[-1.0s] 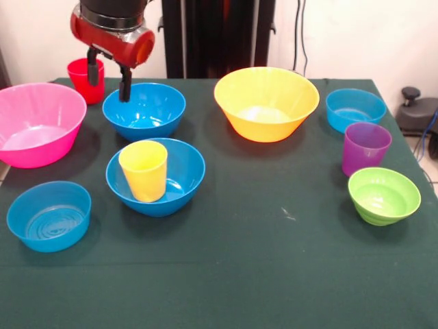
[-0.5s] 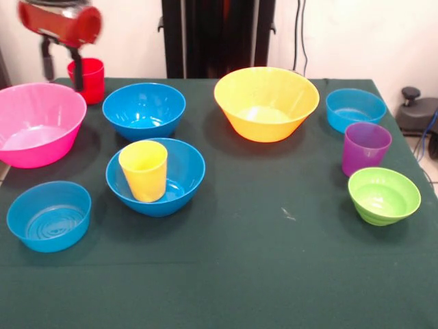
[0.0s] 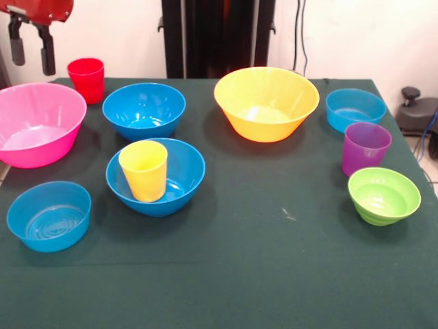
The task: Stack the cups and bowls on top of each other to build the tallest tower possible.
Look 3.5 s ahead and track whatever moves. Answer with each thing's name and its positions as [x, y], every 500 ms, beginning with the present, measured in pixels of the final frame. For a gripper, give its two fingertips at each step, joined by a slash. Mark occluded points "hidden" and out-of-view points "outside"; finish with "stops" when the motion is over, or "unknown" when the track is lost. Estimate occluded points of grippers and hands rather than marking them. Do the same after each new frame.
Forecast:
gripper: [48, 74]/[26, 66] [63, 65]/[36, 58] [88, 50]/[58, 43] [163, 55]/[130, 49] [195, 68]/[163, 63] [215, 73]/[185, 67] [232, 64]/[203, 56] [243, 57]/[214, 48]

